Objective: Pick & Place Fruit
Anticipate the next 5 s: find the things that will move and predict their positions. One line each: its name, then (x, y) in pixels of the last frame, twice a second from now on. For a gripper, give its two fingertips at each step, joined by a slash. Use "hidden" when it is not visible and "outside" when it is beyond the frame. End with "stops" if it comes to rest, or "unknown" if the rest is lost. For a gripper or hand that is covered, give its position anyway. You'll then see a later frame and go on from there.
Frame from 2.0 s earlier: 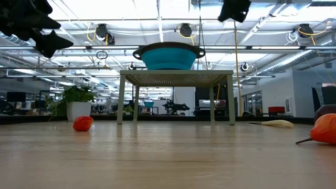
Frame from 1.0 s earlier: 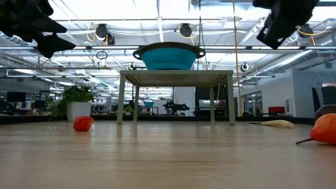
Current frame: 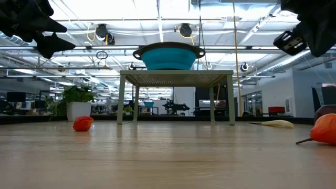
robot's right gripper: (318, 54)/(317, 55) (329, 72)/(315, 77) outside/(317, 78) outside/(318, 79) outside/(318, 79) outside/(316, 80) outside/(314, 83) outside/(305, 87) outside/(311, 106) outside/(312, 121) outside/(310, 125)

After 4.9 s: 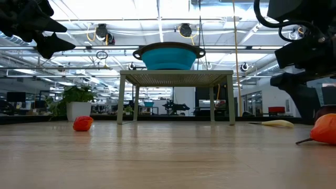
dark red round fruit: (331, 119) (329, 119) (328, 119) (305, 82) (266, 24) hidden hidden hidden hidden hidden hidden
robot's right gripper: outside/(310, 125) outside/(315, 125) outside/(318, 124) (322, 89)/(296, 94) (281, 17)/(259, 32) outside outside outside outside stops

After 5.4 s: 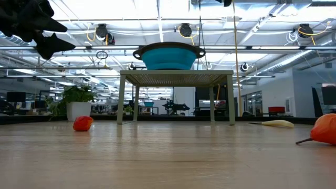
robot's left gripper: (75, 48)/(67, 31) (75, 47)/(67, 32) (75, 47)/(67, 31) (75, 47)/(67, 31) (76, 47)/(67, 32) (77, 49)/(71, 35) stops
robot's right gripper: outside outside/(196, 0) (181, 11)/(185, 14) (177, 29)/(180, 33) (175, 38)/(178, 43) (178, 45)/(182, 49) stops

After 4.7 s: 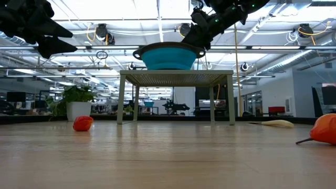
robot's left gripper: (77, 50)/(73, 36) (77, 50)/(73, 36) (78, 49)/(72, 37) (78, 49)/(72, 37) (78, 49)/(72, 37) (78, 48)/(73, 35) (81, 40)/(75, 25) stops
robot's right gripper: (179, 45)/(182, 51) (179, 45)/(182, 50) (179, 46)/(183, 51) (178, 43)/(182, 51) (177, 29)/(182, 37) (186, 12)/(188, 24) (193, 8)/(191, 17) (196, 0)/(196, 1) outside (243, 7)/(242, 7) (254, 30)/(254, 30)

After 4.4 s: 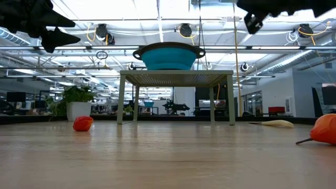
robot's left gripper: (81, 40)/(75, 25) (80, 41)/(76, 25) (87, 35)/(82, 20) (95, 39)/(91, 25) (91, 44)/(82, 26) (86, 76)/(84, 59) (88, 104)/(85, 101) (91, 109)/(86, 108) (94, 109)/(90, 109) (88, 117)/(85, 118) (90, 127)/(88, 130)
robot's right gripper: (237, 2)/(237, 2) (251, 27)/(251, 27) (261, 35)/(261, 35) (263, 38)/(263, 38) stops

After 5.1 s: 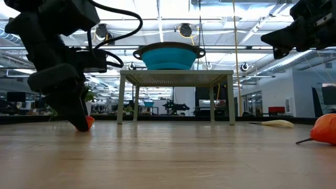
small red pepper-like fruit: (85, 123) (84, 123) (83, 123) (86, 120) (121, 90) (152, 49) hidden hidden hidden hidden (178, 0)
robot's left gripper: (90, 127)/(88, 130) (90, 128)/(87, 131) (89, 129)/(87, 130) (94, 125)/(92, 126) (128, 94)/(126, 95) (158, 52)/(158, 53) (183, 6)/(186, 3) outside outside outside outside

